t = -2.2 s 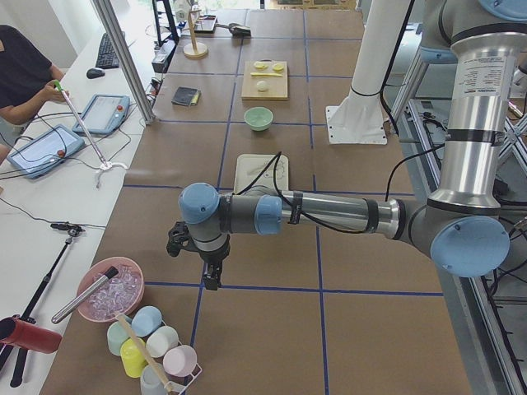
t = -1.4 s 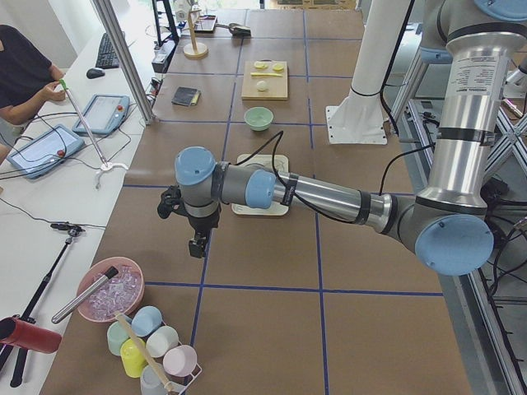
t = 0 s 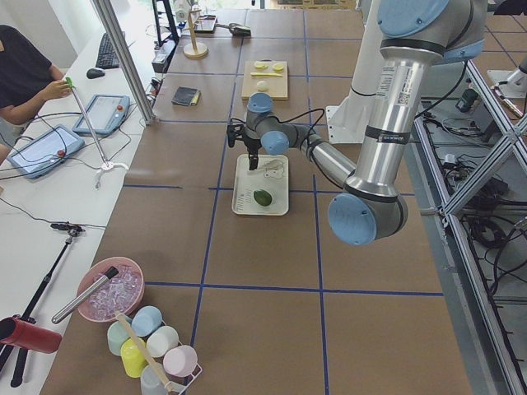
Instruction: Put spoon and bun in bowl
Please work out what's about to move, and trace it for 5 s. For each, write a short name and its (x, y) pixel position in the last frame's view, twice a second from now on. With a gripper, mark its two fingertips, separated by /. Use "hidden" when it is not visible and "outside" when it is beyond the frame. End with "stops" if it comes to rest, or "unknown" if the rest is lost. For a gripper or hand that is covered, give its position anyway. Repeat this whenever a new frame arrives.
white spoon: (271, 167) (271, 167) (271, 167) (271, 167) (270, 166) (268, 163) (255, 148) (242, 133) (242, 126) (245, 123) (246, 121)
left gripper: (252, 170)/(254, 167) (255, 173)/(257, 170) (258, 176)/(260, 173) (258, 175)/(261, 172) (258, 171)/(260, 169) (256, 166)/(259, 164) (247, 151)/(250, 150) (238, 137)/(241, 136) (237, 131)/(241, 129) (239, 127)/(242, 125) (241, 123)/(244, 121)
right gripper: outside outside (247, 19)/(247, 17) (246, 25)/(246, 23) (246, 32)/(247, 30) (247, 40)/(248, 38) (254, 60)/(254, 57) (260, 79)/(261, 76) (262, 84)/(263, 81) (262, 85)/(263, 81) (259, 80)/(260, 77)

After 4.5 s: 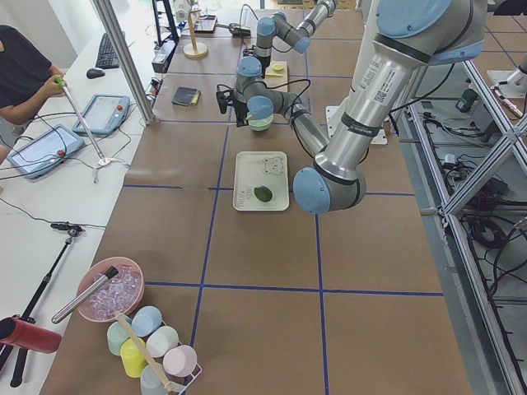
left gripper: (239, 127)/(242, 125) (241, 123)/(244, 122) (242, 120)/(246, 118) (243, 117)/(247, 116) (241, 122)/(244, 120) (231, 130)/(234, 128) (212, 144)/(215, 142) (196, 164)/(199, 161) (186, 195)/(190, 192) (177, 226)/(182, 222) (175, 254)/(180, 249)
right gripper: (262, 85)/(263, 81) (259, 80)/(260, 77) (257, 76)/(258, 72) (254, 71)/(255, 68) (252, 69)/(253, 66) (252, 74)/(253, 70) (255, 88)/(256, 85) (256, 93)/(257, 90) (253, 82)/(254, 79) (249, 72)/(250, 68) (249, 51)/(250, 48)

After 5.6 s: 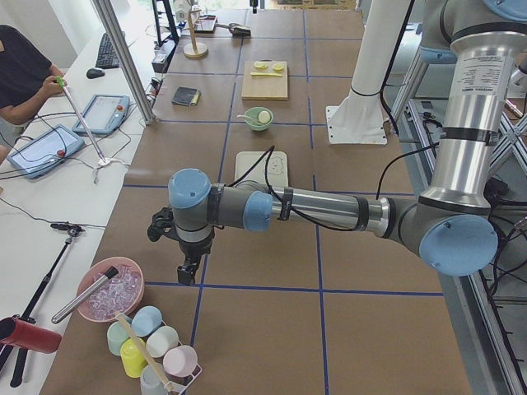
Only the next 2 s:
left gripper: (184, 285)/(189, 280) (195, 292)/(199, 287) (206, 300)/(209, 295) (216, 306)/(218, 301) (215, 297)/(218, 292)

